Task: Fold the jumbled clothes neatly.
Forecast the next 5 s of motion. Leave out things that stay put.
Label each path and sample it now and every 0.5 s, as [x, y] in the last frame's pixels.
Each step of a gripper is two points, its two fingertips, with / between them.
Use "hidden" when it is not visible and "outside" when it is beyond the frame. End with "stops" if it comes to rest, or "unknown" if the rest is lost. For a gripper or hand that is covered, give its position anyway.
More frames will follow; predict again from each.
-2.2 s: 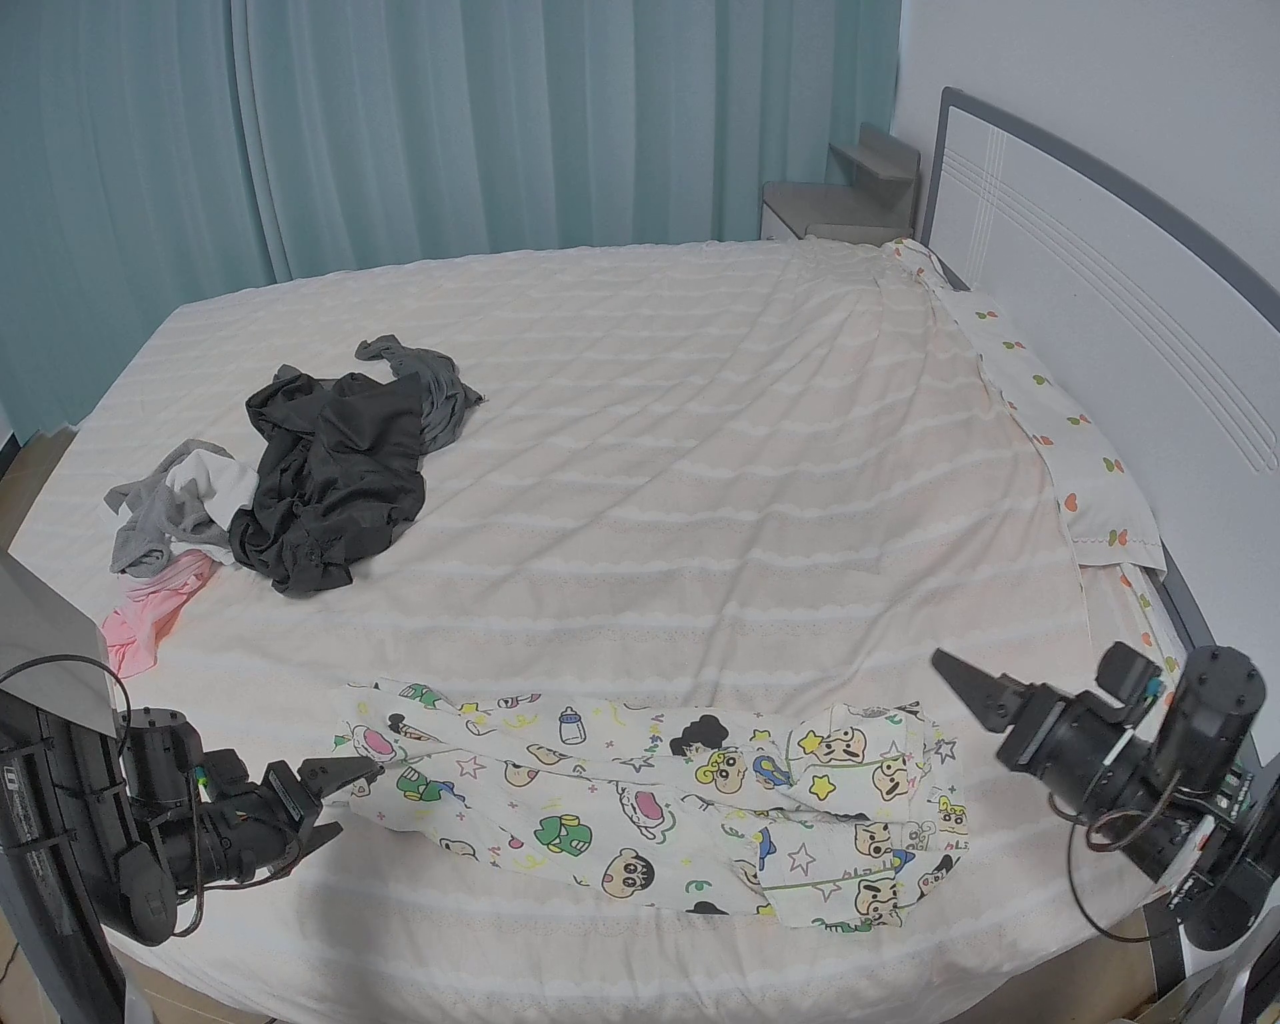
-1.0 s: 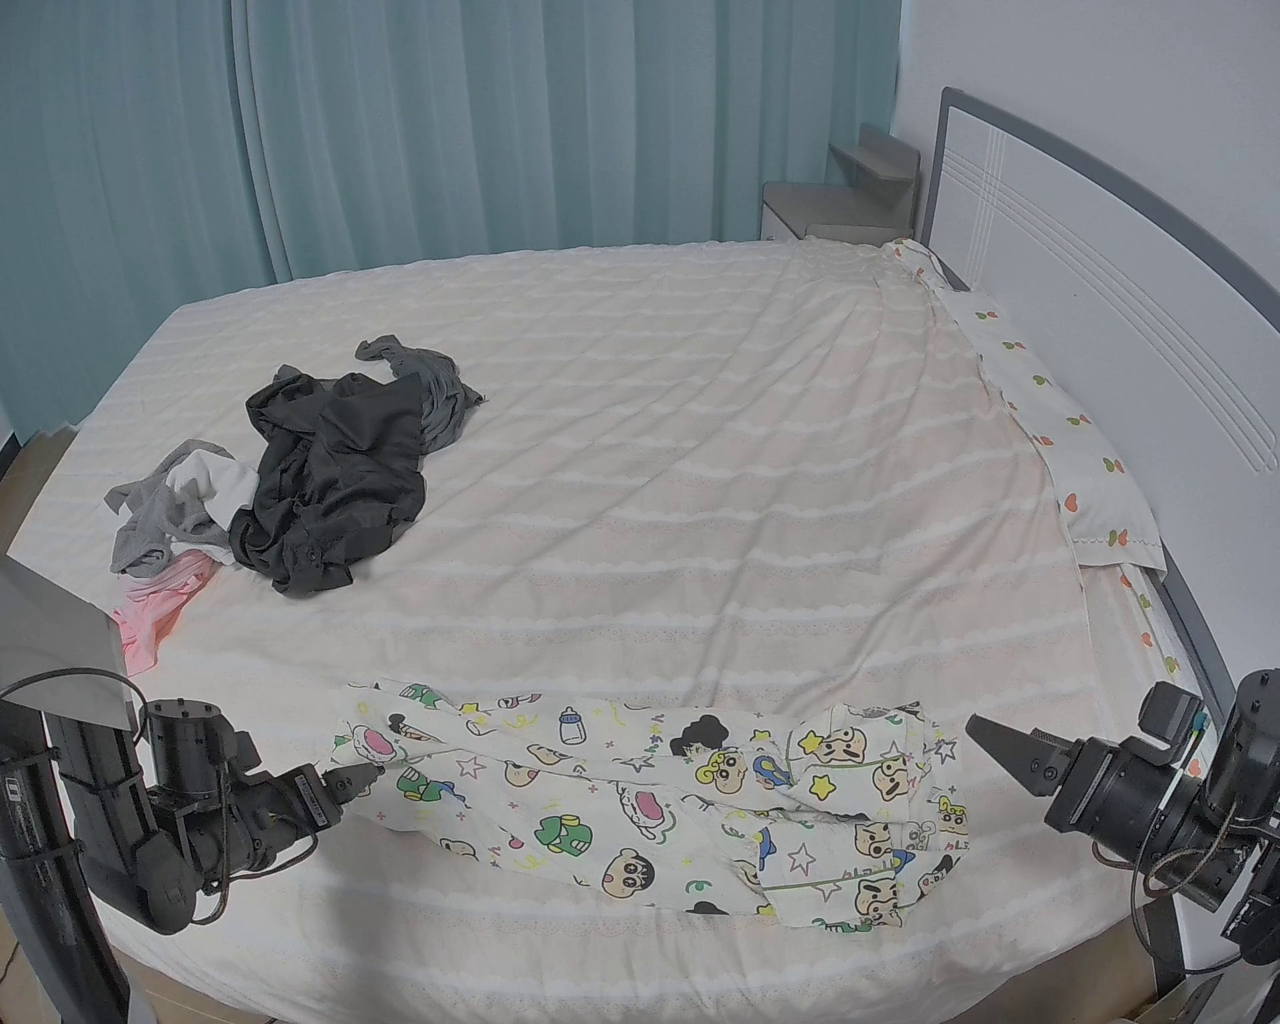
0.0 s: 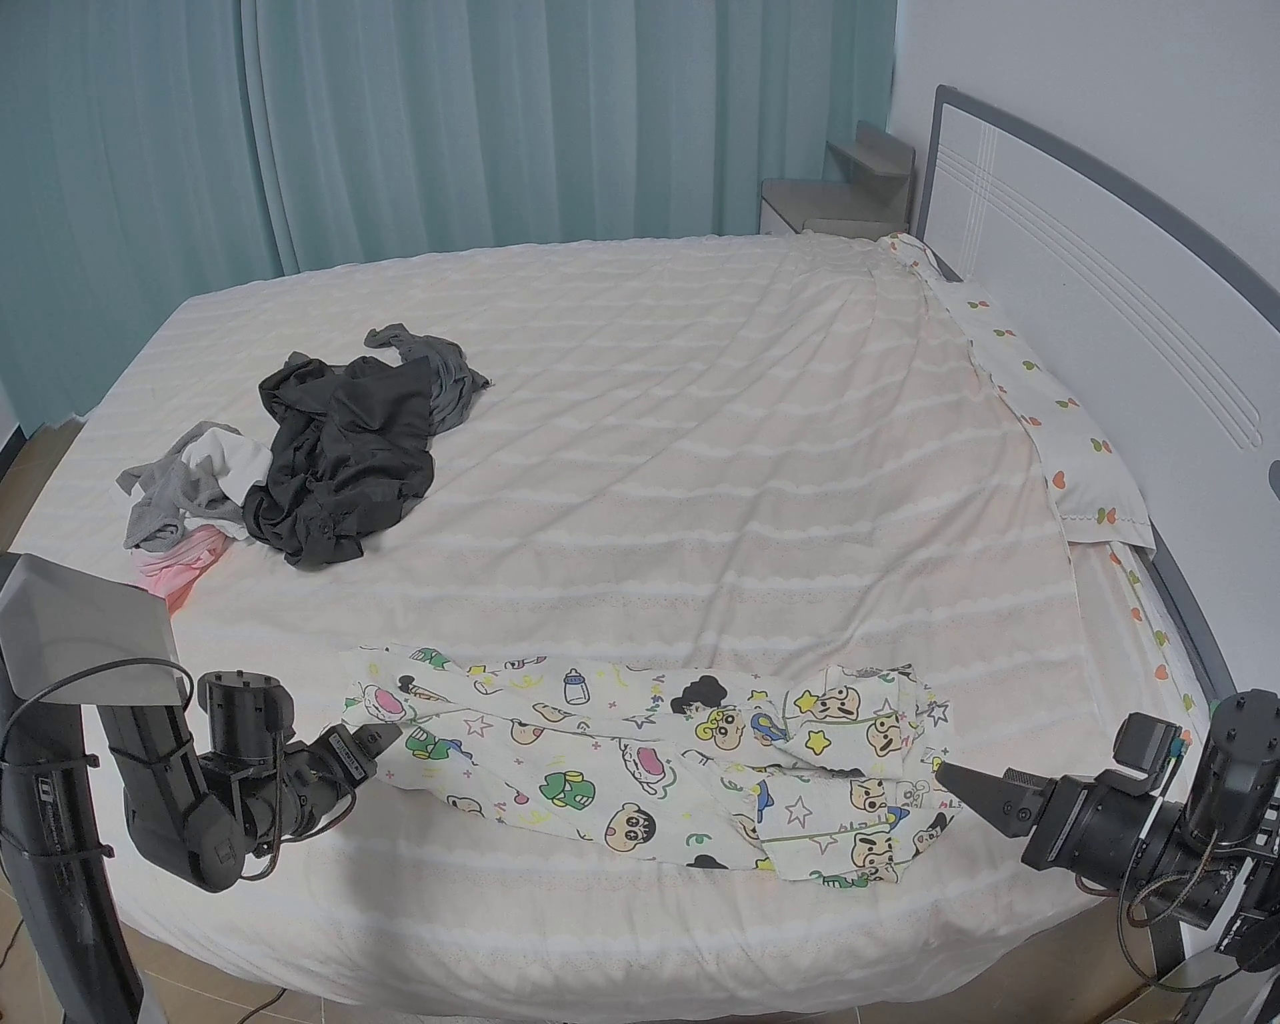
white cartoon-print pants: [676, 760] [676, 760] [675, 760] [668, 763] [660, 766] [658, 766] [658, 766] [658, 766] [656, 765] [646, 763] [636, 761]
robot's left gripper: [334, 779]/[392, 729] [348, 756]/[401, 701] [368, 748]/[370, 745] [346, 770]/[349, 768] [325, 786]/[356, 762] [275, 740]/[338, 706] [310, 707]/[381, 701] [347, 714]/[418, 714] [388, 728]/[392, 728] [344, 704]/[348, 704] [296, 690]/[299, 690]

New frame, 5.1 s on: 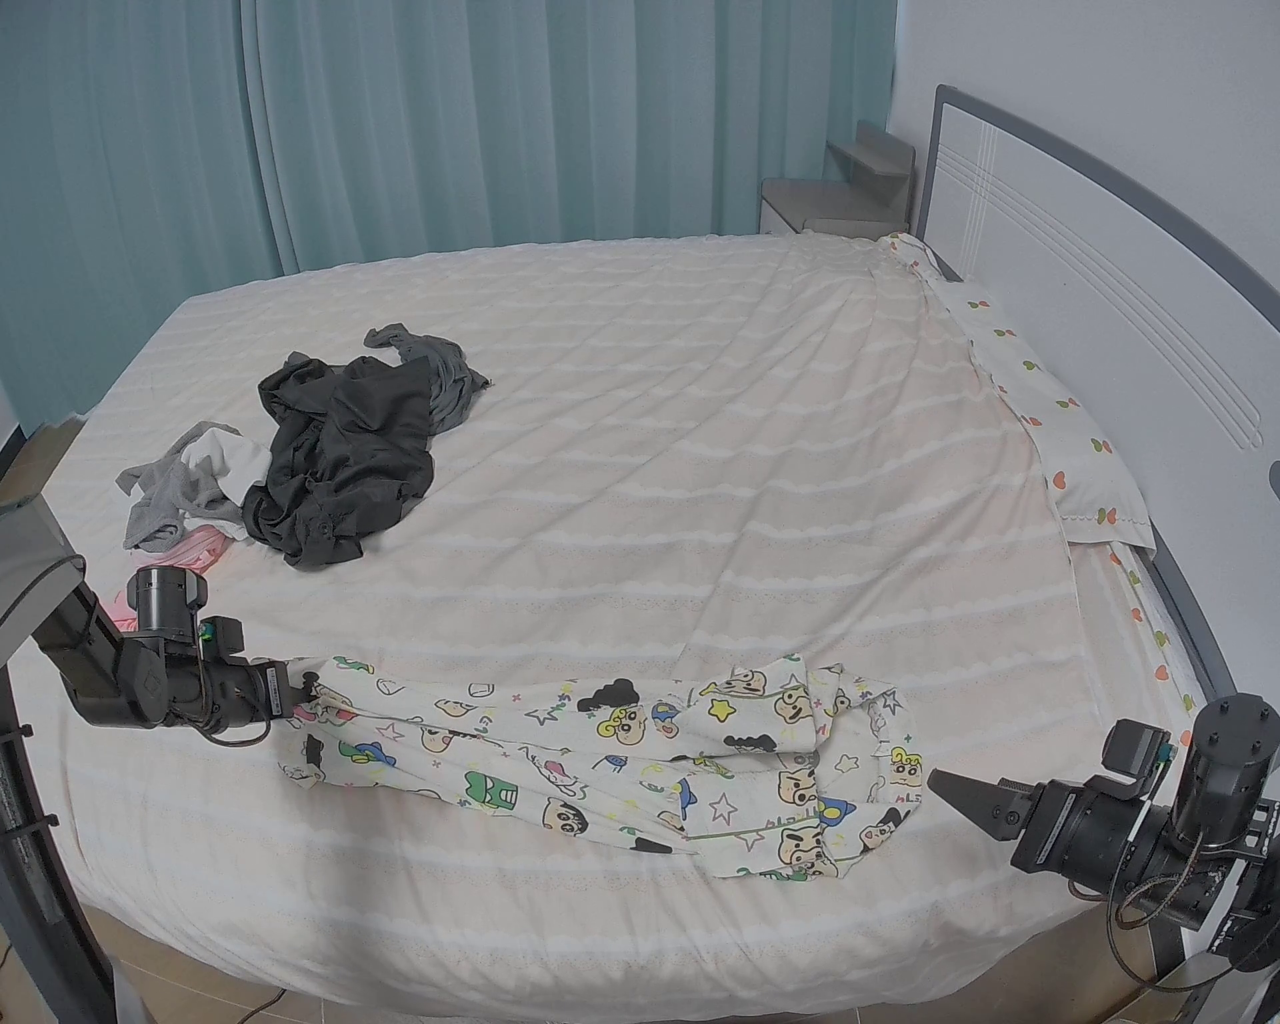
white cartoon-print pants: [634, 760] [570, 754] [553, 749] [595, 749] [656, 754] stops
robot's left gripper: [290, 696]/[293, 696] [210, 656]/[212, 655] [296, 643]/[300, 642] [566, 631]/[572, 630] [729, 663]/[737, 661] [689, 643]/[799, 604] [522, 708]/[612, 654] [383, 841]/[422, 776] [379, 870]/[414, 804] [383, 880]/[420, 814] [383, 881]/[420, 816]
robot's right gripper: [939, 766]/[1002, 776] [941, 763]/[1004, 774] [944, 758]/[1006, 770] [945, 757]/[1007, 769] [944, 758]/[1005, 771] [942, 761]/[1005, 773] [896, 766]/[955, 771] [761, 770]/[835, 779] [737, 783]/[812, 798] [702, 749]/[778, 767] [666, 754]/[743, 769]

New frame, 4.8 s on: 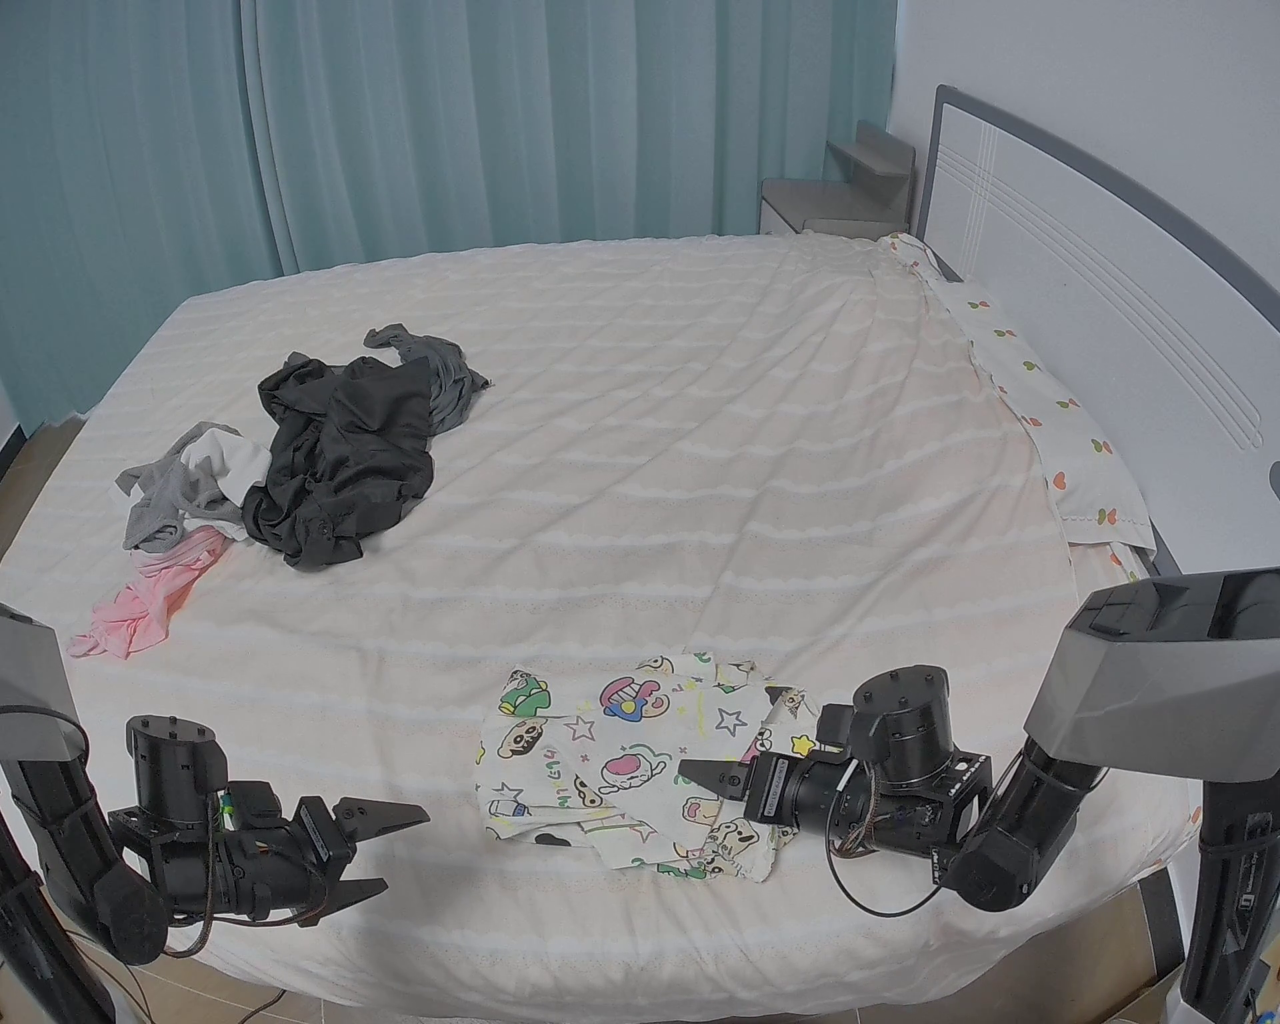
robot's right gripper: [680, 756]/[756, 771] [651, 755]/[728, 770] [687, 757]/[699, 759] [726, 748]/[730, 749] [767, 714]/[770, 715] [761, 710]/[792, 723] [716, 757]/[788, 774] [690, 787]/[767, 797] [685, 801]/[745, 808] [725, 807]/[728, 807] [757, 822]/[760, 823]

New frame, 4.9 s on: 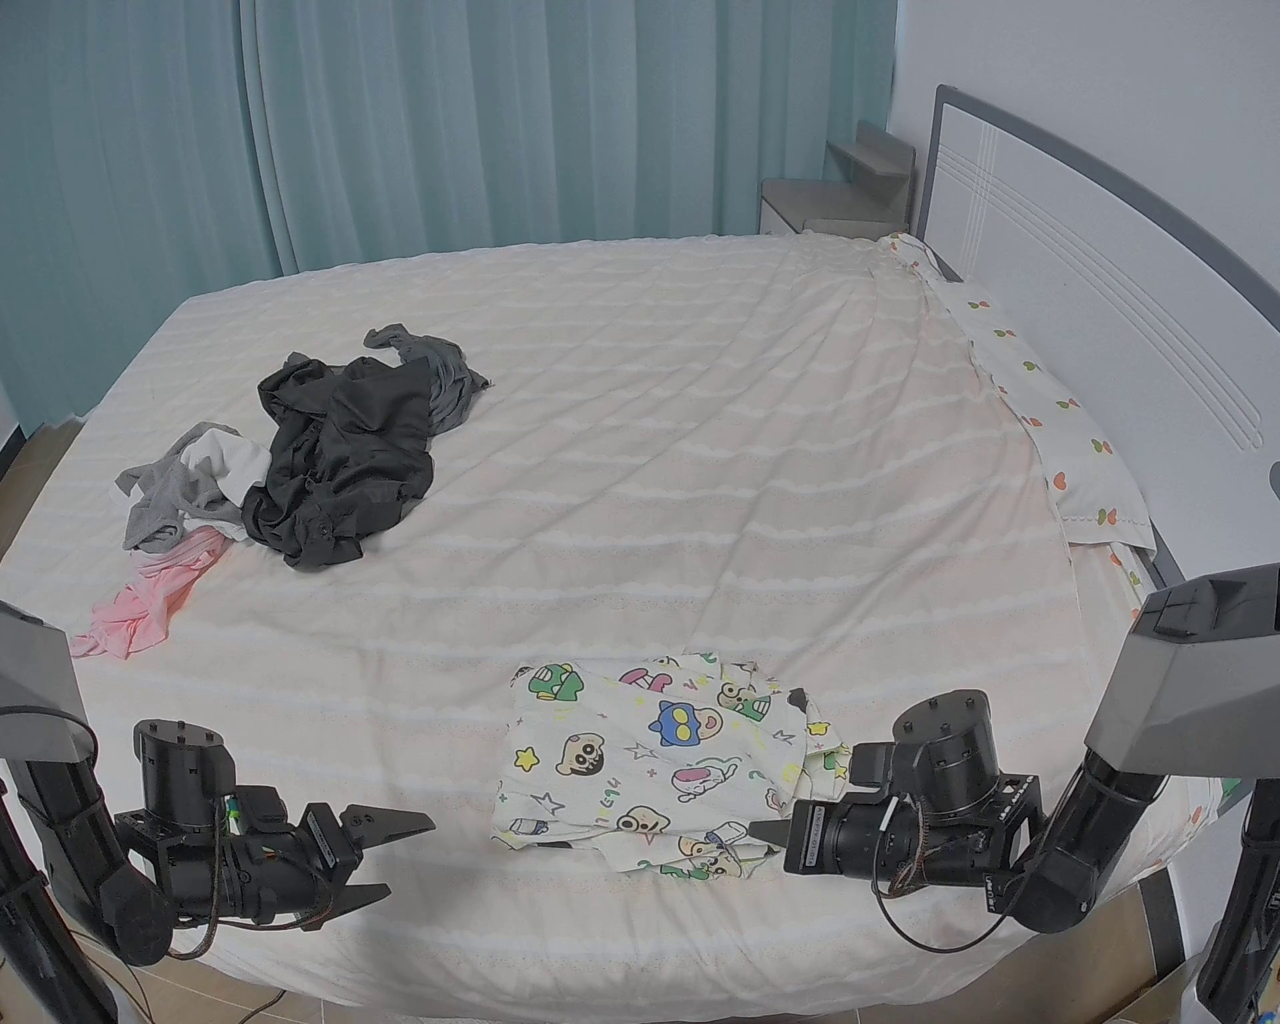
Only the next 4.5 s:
robot's right gripper: [752, 820]/[756, 820] [764, 836]/[782, 837] [748, 737]/[822, 751] [730, 698]/[801, 717] [721, 693]/[791, 712] [762, 664]/[766, 666] [794, 612]/[798, 614] [803, 605]/[807, 607] [797, 622]/[836, 640] [757, 666]/[830, 692]

